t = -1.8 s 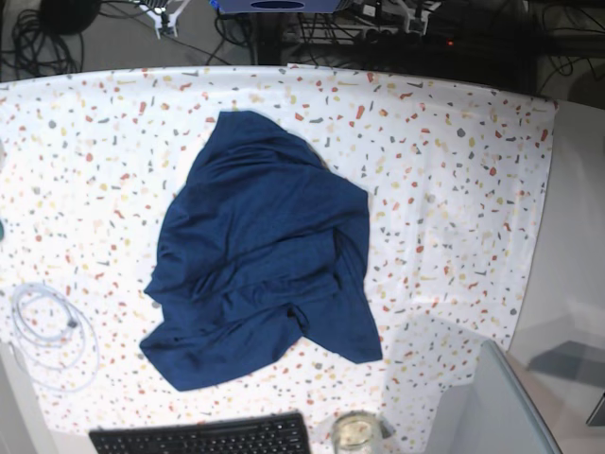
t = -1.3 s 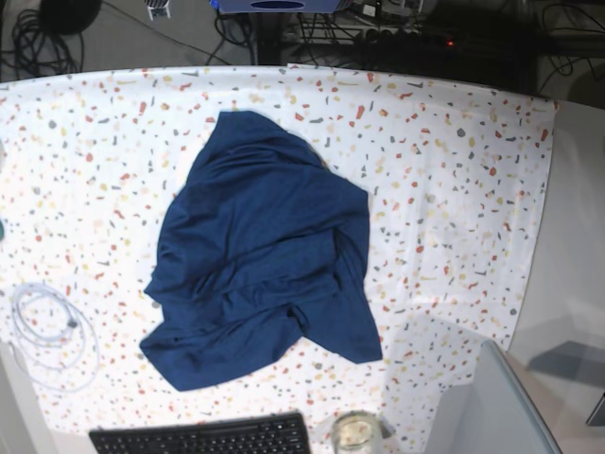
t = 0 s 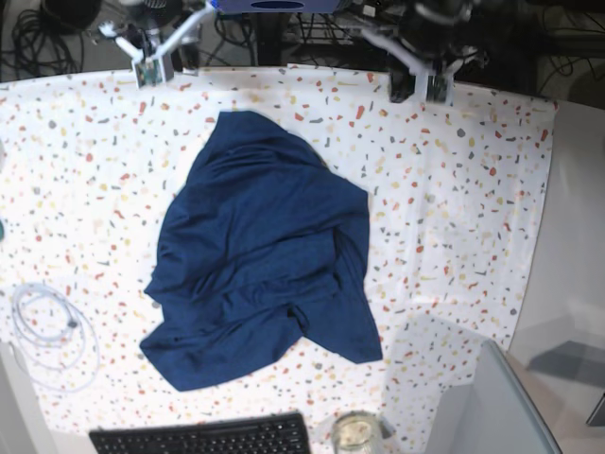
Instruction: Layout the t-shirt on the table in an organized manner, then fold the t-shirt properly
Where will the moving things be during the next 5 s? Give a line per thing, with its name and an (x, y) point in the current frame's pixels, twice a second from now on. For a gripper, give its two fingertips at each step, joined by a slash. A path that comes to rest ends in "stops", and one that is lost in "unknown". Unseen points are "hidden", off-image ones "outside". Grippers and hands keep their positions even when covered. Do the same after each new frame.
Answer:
dark blue t-shirt: (258, 258) (258, 258) (258, 258) (255, 257) (252, 255) (248, 252) (246, 251) (244, 248) (244, 248) (242, 246) (238, 245)
robot's left gripper: (391, 95)/(391, 95) (404, 144)/(387, 143) (446, 143)/(446, 143) (350, 191)/(350, 191) (317, 232)/(316, 232) (340, 246)/(312, 241) (314, 264)/(314, 264) (300, 275)/(300, 275) (314, 253)/(286, 248) (306, 255)/(305, 255) (312, 377)/(310, 376)
robot's right gripper: (189, 73)/(178, 74) (225, 146)/(165, 150) (228, 155)/(179, 160) (191, 143)/(190, 143) (162, 151)/(160, 151) (161, 140)/(160, 140) (161, 137)/(160, 138) (154, 127)/(153, 127) (154, 128)/(153, 129) (154, 130)/(153, 130) (138, 98)/(137, 98)

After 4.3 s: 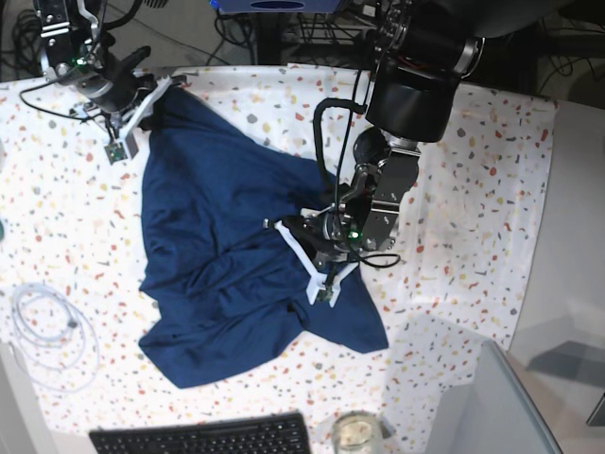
dark blue t-shirt: (244, 248) (238, 243) (237, 248) (236, 252) (235, 251) (236, 251) (245, 246) (255, 249) (259, 273) (259, 275) (267, 269)
robot's left gripper: (302, 242)/(300, 242) (307, 330)/(305, 329) (318, 415)/(316, 415) (314, 450)/(297, 448) (307, 313)/(271, 311) (344, 252)/(313, 257) (333, 260)/(332, 260) (426, 272)/(424, 272) (404, 321)/(403, 322) (401, 278)/(400, 279) (436, 217)/(435, 217)
robot's right gripper: (154, 131)/(153, 131) (145, 112)/(143, 112) (126, 90)/(124, 90) (97, 122)/(96, 122) (99, 128)/(97, 129) (106, 131)/(104, 131) (104, 126)/(103, 127) (108, 152)/(107, 152) (88, 274)/(87, 274) (128, 248)/(89, 255) (264, 133)/(214, 152)

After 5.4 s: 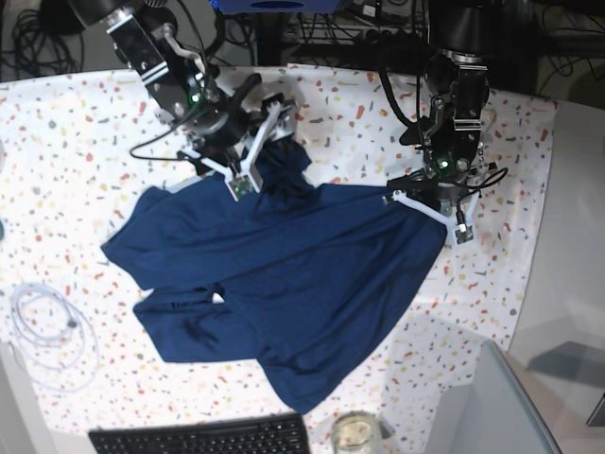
dark blue t-shirt: (272, 267) (271, 251) (275, 244) (279, 238) (283, 232) (289, 234) (295, 236) (302, 238) (302, 238) (302, 238) (299, 233)
robot's left gripper: (434, 209)/(433, 210) (433, 203)/(432, 203) (436, 185)/(434, 185) (440, 153)/(438, 153) (402, 145)/(401, 145) (395, 140)/(394, 140) (403, 137)/(401, 137) (408, 137)/(406, 137) (408, 136)/(407, 136) (423, 134)/(422, 134) (428, 129)/(427, 129)
robot's right gripper: (281, 154)/(241, 168) (159, 122)/(158, 123) (45, 129)/(43, 128) outside outside (74, 224)/(72, 224) (313, 301)/(311, 302) (205, 281)/(153, 280) (132, 267)/(94, 248) (127, 240)/(119, 237) (88, 209)/(88, 209)

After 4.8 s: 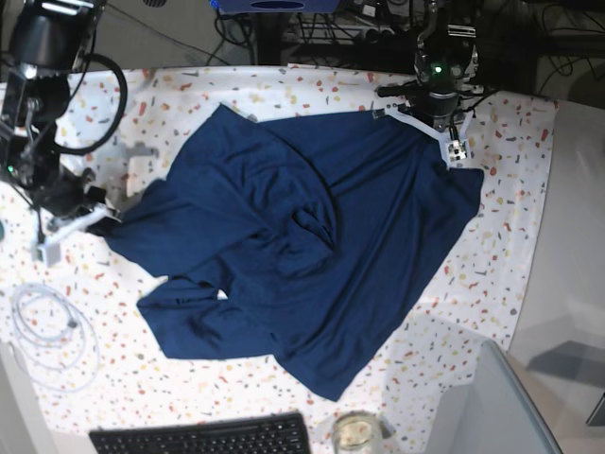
dark blue t-shirt: (302, 236) (294, 229) (287, 225) (284, 224) (281, 223) (279, 222) (281, 219) (286, 213) (289, 213) (290, 214) (291, 239)
robot's left gripper: (426, 130)/(425, 130) (423, 136)/(416, 139) (430, 115)/(398, 130) (486, 132)/(459, 160) (504, 137)/(483, 165) (491, 161)/(469, 187) (486, 160)/(485, 161) (531, 150)/(531, 151) (531, 151)/(530, 151) (530, 149)/(530, 149) (535, 175)/(535, 175)
robot's right gripper: (107, 236)/(107, 236) (83, 167)/(83, 166) (57, 152)/(56, 152) (55, 145)/(54, 144) (38, 140)/(37, 140) (36, 141)/(36, 140) (40, 137)/(39, 137) (68, 104)/(60, 100) (79, 168)/(49, 162) (84, 137)/(74, 133) (52, 247)/(50, 246)

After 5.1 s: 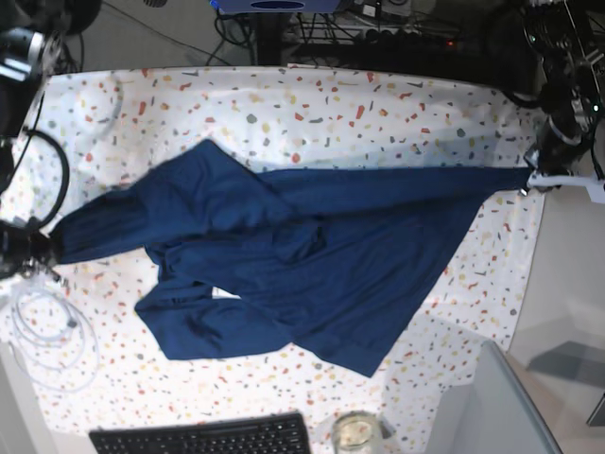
dark blue t-shirt: (292, 252) (294, 248) (295, 245) (295, 242) (294, 235) (295, 230) (295, 230) (295, 229) (274, 250) (253, 271) (233, 361)
robot's left gripper: (537, 186)/(536, 186) (526, 176)/(525, 176) (526, 175)/(526, 176) (526, 175)/(526, 176) (527, 175)/(526, 176) (527, 176)/(527, 176) (527, 175)/(527, 176) (526, 171)/(525, 172) (534, 175)/(533, 175) (457, 323)/(457, 324) outside
robot's right gripper: (52, 261)/(50, 260) (71, 266)/(41, 249) (161, 159)/(127, 153) (172, 169)/(159, 166) (241, 109)/(241, 109) (176, 135)/(139, 130) (120, 125)/(93, 111) (146, 139)/(121, 129) (57, 142)/(56, 142) (19, 285)/(18, 285) outside

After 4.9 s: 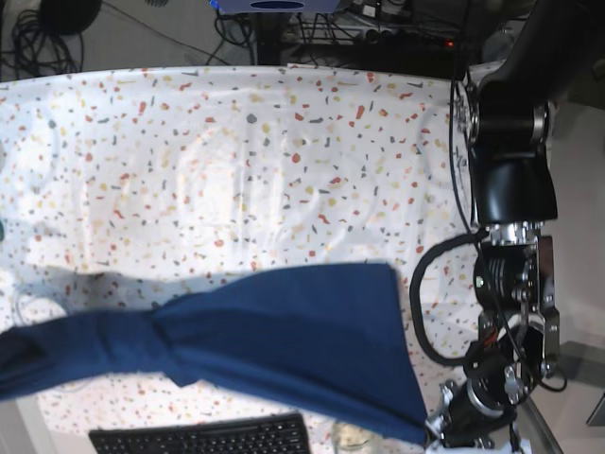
dark blue t-shirt: (246, 342) (180, 435) (208, 291) (211, 268) (219, 241) (220, 236) (216, 247) stops
robot's left gripper: (430, 451)/(430, 451) outside (443, 266)/(443, 266) (451, 221)/(450, 221) (468, 139)/(468, 139) (455, 127)/(455, 127) (457, 169)/(457, 170) (415, 194)/(414, 195) (435, 240)/(415, 268) (449, 197)/(449, 198) (458, 152)/(454, 158)
robot's right gripper: outside outside (7, 222)/(6, 221) (10, 232)/(9, 232) (8, 169)/(7, 169) (9, 186)/(8, 186) (17, 216)/(16, 215) (32, 238)/(2, 229) (24, 233)/outside (129, 159)/(93, 177) (169, 142)/(142, 160)

